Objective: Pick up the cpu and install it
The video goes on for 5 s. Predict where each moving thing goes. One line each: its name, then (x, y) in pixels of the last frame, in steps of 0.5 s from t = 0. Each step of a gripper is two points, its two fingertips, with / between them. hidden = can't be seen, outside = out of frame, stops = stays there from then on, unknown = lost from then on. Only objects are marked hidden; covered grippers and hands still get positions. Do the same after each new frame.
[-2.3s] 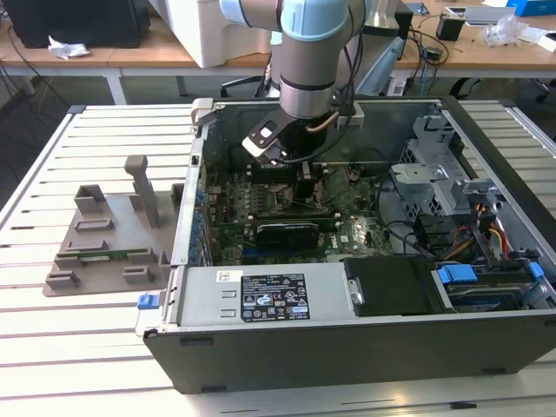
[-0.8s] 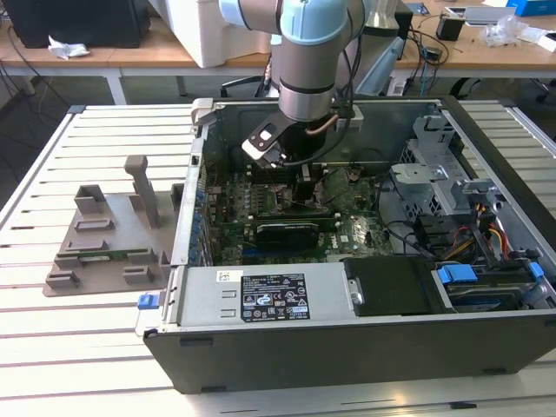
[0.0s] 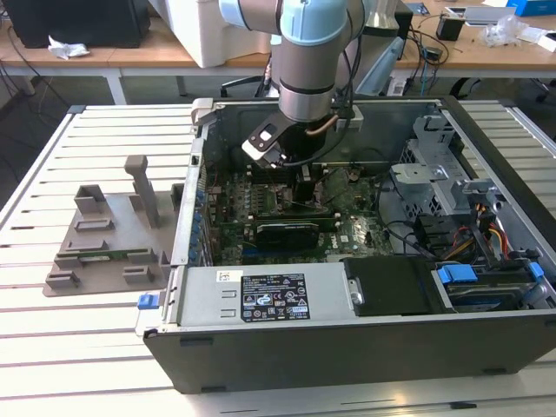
gripper: (294, 207)/(290, 187) (295, 201)/(290, 182) (294, 198)/(291, 187) (293, 195)/(292, 192) (292, 195)/(292, 195) (292, 196)/(292, 196) (292, 198)/(292, 197) (298, 198)/(298, 197) (300, 190)/(300, 190) (302, 175)/(302, 174) (303, 162)/(303, 162)

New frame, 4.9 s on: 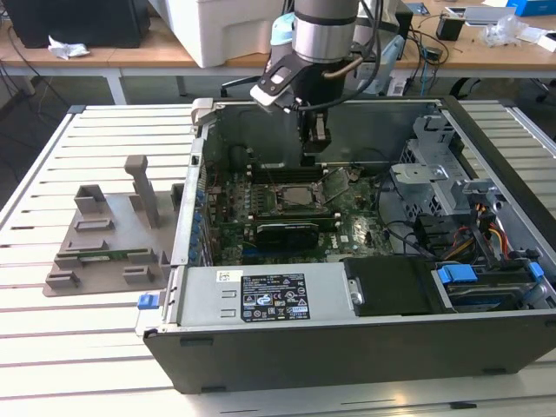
metal CPU socket retention frame: (334, 186) (334, 186) (334, 186) (334, 186) (334, 186) (334, 186) (334, 186) (331, 185) (327, 185) (323, 184) (319, 184)
gripper: (303, 164)/(303, 163) (303, 161)/(303, 161) (303, 161)/(303, 161) (303, 161)/(303, 161) (324, 161)/(324, 161) (351, 167)/(351, 166) (357, 171)/(357, 171) (350, 176)/(350, 176) (345, 177)/(344, 177) (331, 178)/(331, 177) (328, 178)/(327, 177)

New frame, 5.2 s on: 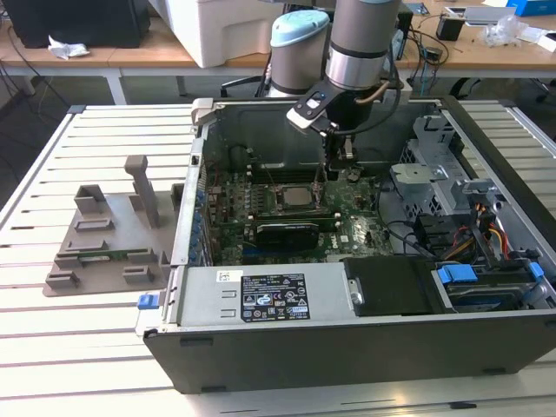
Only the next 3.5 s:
metal CPU socket retention frame: (318, 183) (313, 186) (308, 189) (303, 192) (298, 195) stops
gripper: (326, 178)/(326, 177) (319, 178)/(319, 178) (300, 184)/(300, 184) (282, 190)/(282, 190) (280, 194)/(279, 194) (282, 194)/(282, 194) (298, 194)/(298, 193) (301, 180)/(301, 180)

